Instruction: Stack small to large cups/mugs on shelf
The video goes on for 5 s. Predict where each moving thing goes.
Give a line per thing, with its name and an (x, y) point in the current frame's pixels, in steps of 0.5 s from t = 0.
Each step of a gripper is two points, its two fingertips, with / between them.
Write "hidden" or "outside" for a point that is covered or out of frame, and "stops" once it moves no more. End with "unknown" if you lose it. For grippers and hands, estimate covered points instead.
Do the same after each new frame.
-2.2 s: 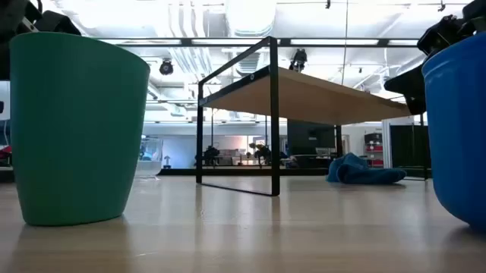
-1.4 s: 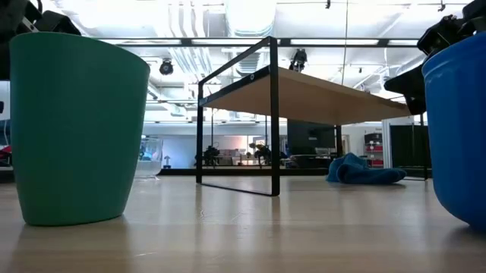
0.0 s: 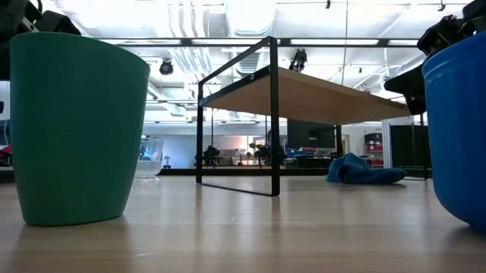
robot's left gripper: (116, 69)/(116, 69) (116, 69)/(116, 69) (117, 65)/(117, 65) (128, 25)/(128, 25) outside outside outside outside outside outside outside
robot's right gripper: (383, 87)/(383, 87) (383, 87)/(383, 87) (379, 77)/(379, 77) (375, 11)/(375, 11) outside outside outside outside (371, 15)/(369, 23) (376, 20)/(375, 26) outside

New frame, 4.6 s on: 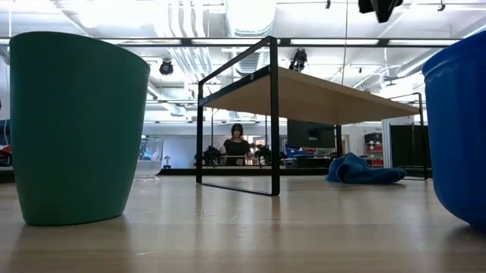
green plastic cup: (79, 127) (79, 127) (79, 127) (79, 127) (79, 127) (79, 127) (79, 127) (104, 95) (166, 58) (308, 17) (354, 14)
robot's left gripper: outside outside outside (121, 16)/(120, 16) (110, 15)/(110, 15) (100, 2)/(99, 2) stops
robot's right gripper: (383, 16)/(383, 23) outside outside outside outside (63, 5)/(70, 19) (73, 31)/(79, 42) (88, 66)/(91, 71) outside outside outside

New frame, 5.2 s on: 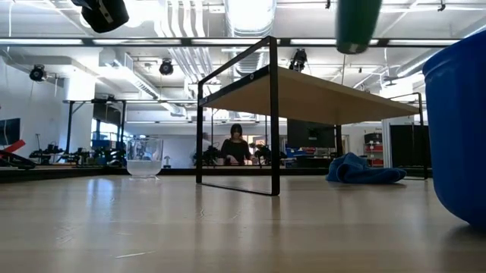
green plastic cup: (358, 19) (378, 55) (368, 76) (362, 81) (359, 83) stops
robot's left gripper: (100, 2)/(99, 2) (102, 5)/(102, 5) (104, 5)/(104, 5) (104, 5)/(104, 5) (104, 6)/(104, 5) (104, 6)/(104, 6) (104, 6)/(104, 6) (111, 12)/(111, 12) (135, 37)/(135, 37) (133, 48)/(133, 48) (133, 47)/(132, 47)
robot's right gripper: outside (360, 40)/(360, 40) (349, 62)/(349, 62) (345, 65)/(348, 65) (343, 64)/(345, 65) (343, 64)/(345, 65) (335, 36)/(337, 38) outside outside outside outside

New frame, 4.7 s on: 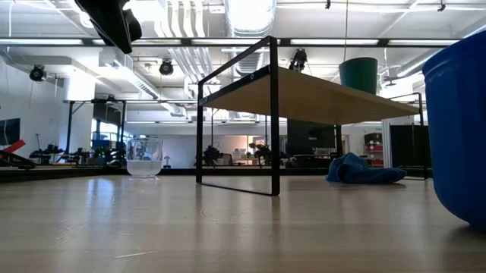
blue mug: (477, 130) (477, 130) (477, 116) (447, 20) (364, 34) (320, 52) (326, 66) (321, 66) (317, 67) stops
robot's left gripper: (133, 49)/(132, 48) (132, 47)/(132, 47) (132, 47)/(132, 47) (132, 47)/(132, 47) (130, 46)/(130, 46) (129, 47)/(129, 47) (129, 47)/(129, 47) (129, 47)/(129, 47) (129, 47)/(129, 47) (129, 47)/(129, 47) (129, 75)/(129, 74)
robot's right gripper: outside outside outside outside outside (336, 39)/(336, 39) (337, 53)/(337, 53) (328, 59)/(328, 59) (327, 61)/(328, 62) (318, 46)/(320, 47) outside

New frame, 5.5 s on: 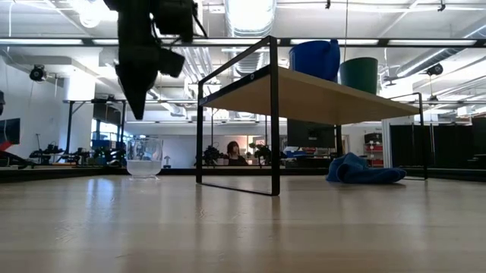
clear glass mug: (144, 158) (144, 158) (145, 155) (146, 153) (149, 120) (154, 68) (158, 15) (235, 5) (249, 33) (258, 42) (258, 45)
robot's left gripper: (144, 118)/(144, 118) (153, 137)/(153, 137) (153, 140)/(153, 140) (152, 137)/(152, 137) (152, 129)/(152, 129) (137, 90)/(137, 90) outside outside (239, 4)/(239, 4) (248, 9)/(248, 9) (248, 16)/(248, 16)

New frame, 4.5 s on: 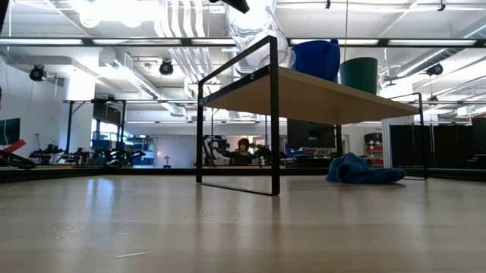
clear glass mug: (258, 42) (258, 45) (257, 48) (257, 52) stops
robot's left gripper: (248, 9)/(248, 9) (248, 16)/(248, 16) (252, 25)/(252, 25) (260, 20)/(260, 20) (260, 19)/(260, 18) (267, 14)/(267, 10) outside outside outside outside outside
robot's right gripper: outside outside (278, 11)/(281, 14) (278, 12)/(280, 14) (277, 13)/(280, 15) (278, 6)/(280, 9) outside outside outside outside outside

